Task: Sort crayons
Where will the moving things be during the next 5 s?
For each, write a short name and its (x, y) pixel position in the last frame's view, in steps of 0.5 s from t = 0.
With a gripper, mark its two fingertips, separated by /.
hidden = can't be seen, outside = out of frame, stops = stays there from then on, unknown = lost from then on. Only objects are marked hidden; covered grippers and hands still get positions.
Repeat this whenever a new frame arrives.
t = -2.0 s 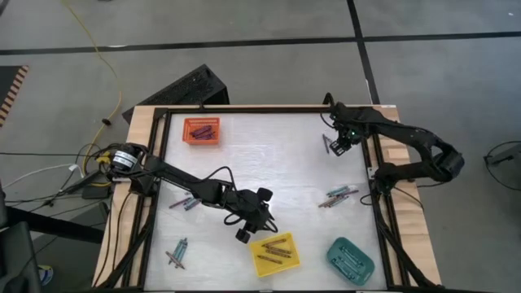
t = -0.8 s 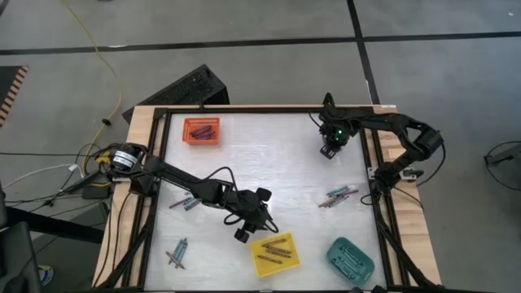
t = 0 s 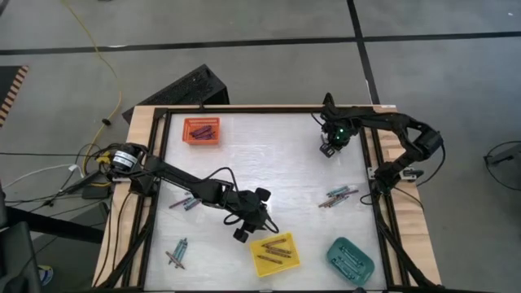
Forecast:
teal crayon: hidden hidden hidden (329, 164) (327, 194) (324, 224) (329, 247) hidden (347, 260) (347, 260) hidden
left gripper: (266, 221)/(259, 232) (266, 221)/(259, 232) (266, 221)/(259, 232) (266, 221)/(259, 232) (266, 221)/(258, 232) (265, 222)/(258, 233) (267, 222)/(259, 233) (270, 218)/(263, 228) (268, 213)/(262, 224) (242, 197)/(237, 208) (207, 186)/(203, 198)
right gripper: (329, 139)/(331, 142) (333, 136)/(335, 139) (333, 141)/(335, 144) (330, 164)/(331, 166) (329, 194)/(330, 197) (328, 225)/(328, 227) (331, 247)/(330, 249) (343, 258)/(342, 260) (349, 260)/(347, 262) (350, 258)/(347, 263) (348, 256)/(343, 264)

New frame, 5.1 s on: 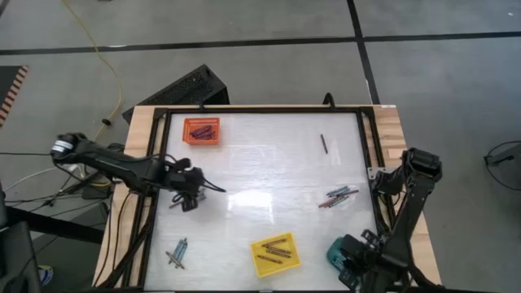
teal crayon: (194, 191) (194, 191) hidden hidden hidden hidden hidden (247, 186) (248, 191) (248, 197) (247, 198)
left gripper: (199, 185)/(196, 197) (196, 187)/(195, 197) (196, 188)/(196, 195) (196, 189)/(196, 193) (201, 185)/(201, 188) (209, 180)/(209, 183) (223, 179)/(223, 182) (239, 183)/(239, 186) (248, 191)/(247, 194) (249, 196)/(249, 199) (249, 197)/(248, 200)
right gripper: (348, 256)/(342, 264) (329, 243)/(324, 253) (321, 238)/(316, 248) (320, 238)/(315, 248) (311, 230)/(307, 240) (299, 217)/(297, 228) (287, 204)/(285, 215) (273, 194)/(271, 204) (258, 189)/(256, 199) (249, 190)/(248, 201) (247, 193)/(246, 202)

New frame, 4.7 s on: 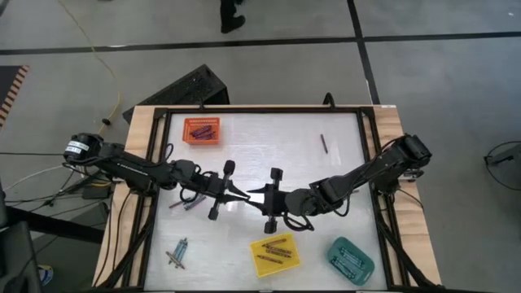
teal crayon: (247, 198) (247, 198) (248, 199) (256, 203) (292, 223) hidden hidden hidden (340, 256) stops
left gripper: (249, 197)/(248, 199) (249, 197)/(248, 200) (248, 197)/(247, 202) (247, 197)/(245, 208) (243, 201)/(240, 212) (240, 201)/(236, 212) (239, 202)/(235, 212) (227, 202)/(224, 213) (213, 203)/(209, 213) (202, 201)/(200, 211) (192, 200)/(191, 209)
right gripper: (247, 191)/(246, 202) (247, 195)/(246, 201) (247, 197)/(247, 201) (255, 201)/(254, 205) (291, 220)/(291, 223) (326, 248)/(325, 251) (338, 256)/(338, 259) (341, 257)/(340, 260) stops

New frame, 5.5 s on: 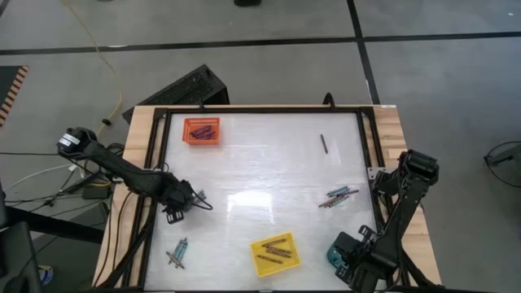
purple crayon: hidden hidden hidden hidden (203, 167) hidden hidden (202, 130) stops
left gripper: (181, 199)/(182, 208) (181, 199)/(182, 206) (181, 199)/(182, 204) (186, 190)/(187, 193) (200, 167)/(201, 170) (206, 148)/(208, 151) (202, 135)/(204, 137) (200, 130)/(201, 133) stops
right gripper: (344, 252)/(339, 260) (344, 252)/(339, 260) (344, 252)/(339, 260) (344, 251)/(339, 259) (343, 249)/(338, 257) (342, 247)/(337, 255) (341, 245)/(337, 253) stops

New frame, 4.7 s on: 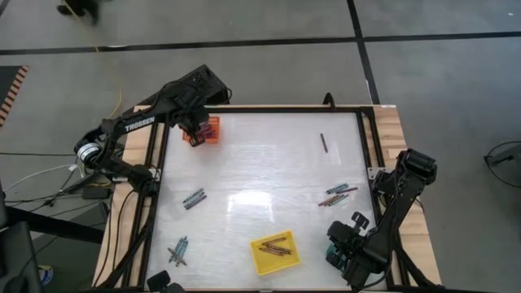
left gripper: (199, 129)/(201, 132) (199, 128)/(202, 133) (198, 127)/(204, 133) (199, 125)/(205, 132) (201, 129)/(204, 139) (216, 170)/(216, 178) (225, 197)/(223, 204) (225, 205)/(223, 211) stops
right gripper: (339, 243)/(334, 251) (339, 243)/(334, 251) (339, 243)/(334, 251) (337, 241)/(332, 249) (332, 231)/(327, 240) (319, 210)/(316, 219) (313, 184)/(311, 194) (315, 153)/(316, 163) (317, 135)/(320, 144) (320, 138)/(322, 144) (322, 140)/(324, 144)

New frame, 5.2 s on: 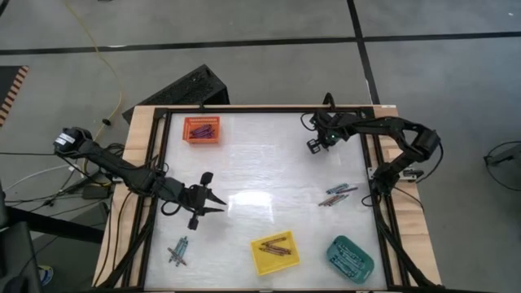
dark purple crayon: (324, 142) (303, 148) (283, 157) (268, 174) (265, 184) (261, 194) (260, 193) (259, 192) (258, 190) (256, 188) (255, 186)
left gripper: (227, 204)/(225, 211) (230, 197)/(228, 204) (234, 191)/(232, 198) (243, 189)/(241, 197) (251, 187)/(250, 197) (260, 186)/(258, 198) (260, 186)/(259, 197) (261, 186)/(260, 197) (262, 186)/(260, 196) (259, 185)/(258, 192) (257, 183)/(256, 188)
right gripper: (323, 141)/(325, 144) (302, 147)/(304, 150) (282, 155)/(283, 159) (267, 173)/(268, 176) (264, 182)/(265, 186) (261, 192)/(261, 195) (260, 191)/(260, 194) (258, 189)/(258, 193) (256, 188)/(256, 191) (258, 185)/(258, 190) (260, 181)/(259, 189)

